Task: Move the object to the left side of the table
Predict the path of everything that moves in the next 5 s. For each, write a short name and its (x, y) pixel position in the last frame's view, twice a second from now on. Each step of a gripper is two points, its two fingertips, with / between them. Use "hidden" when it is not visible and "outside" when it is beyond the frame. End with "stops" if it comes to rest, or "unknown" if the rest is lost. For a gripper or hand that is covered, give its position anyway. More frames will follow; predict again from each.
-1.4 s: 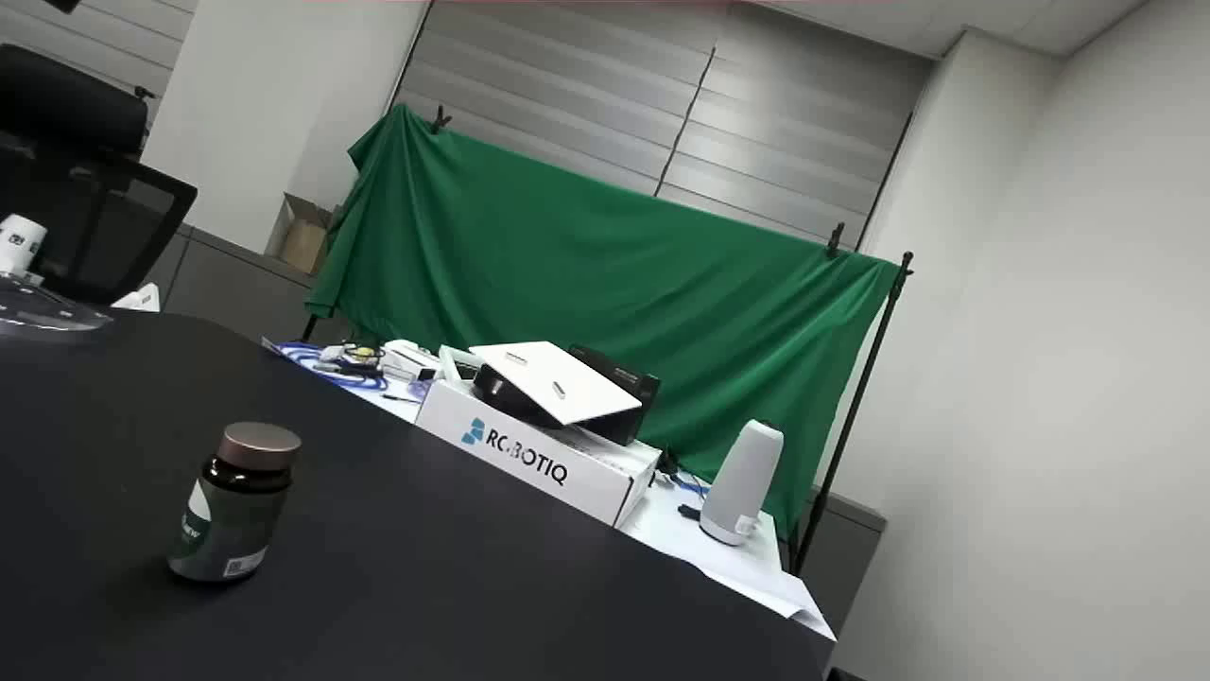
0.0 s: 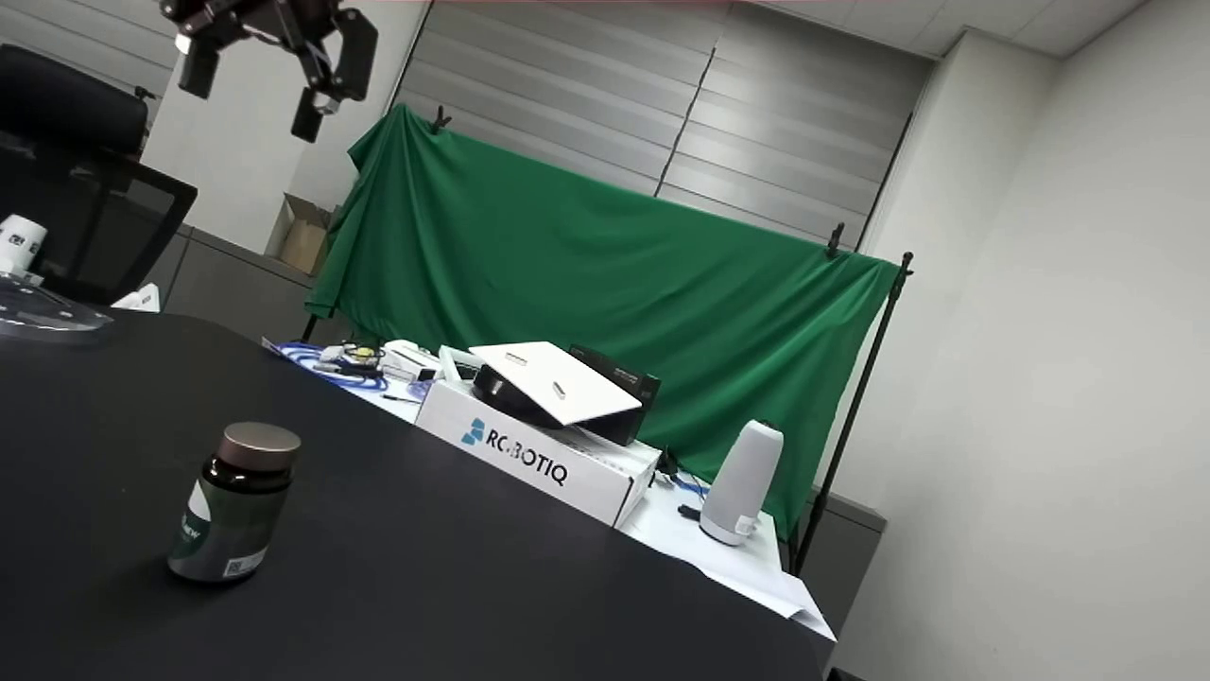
dark supplement bottle with green label: (234, 503) (234, 503) (234, 503) (234, 503) (234, 503) (234, 503) (234, 503) (233, 502) (233, 490) (235, 404) (228, 336)
gripper: (193, 93)/(302, 136) (252, 193)/(352, 234) (295, 267)/(387, 306) (289, 284)/(375, 324) (276, 331)/(345, 372) (263, 365)/(319, 413) (253, 394)/(298, 445) (251, 412)/(291, 456) (248, 416)/(284, 453) (240, 331)/(287, 364) (223, 267)/(280, 295)

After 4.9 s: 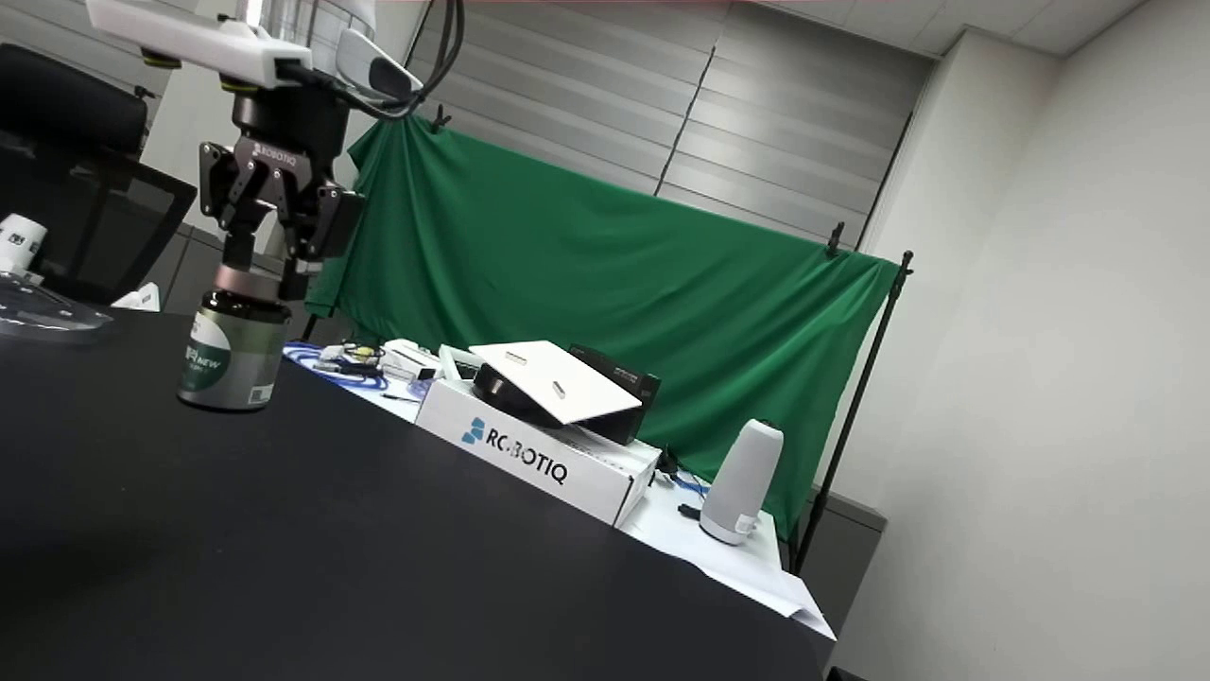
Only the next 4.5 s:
dark supplement bottle with green label: (236, 340) (207, 326) (195, 333) (232, 342) (270, 351) (288, 361) (267, 373) (255, 375) stops
gripper: (234, 269)/(289, 299) (194, 264)/(256, 284) (185, 272)/(246, 293) (221, 288)/(276, 307) (258, 304)/(305, 320) (274, 318)/(319, 333) (251, 331)/(299, 346) (246, 312)/(306, 333) (250, 270)/(319, 294) (267, 208)/(338, 233)

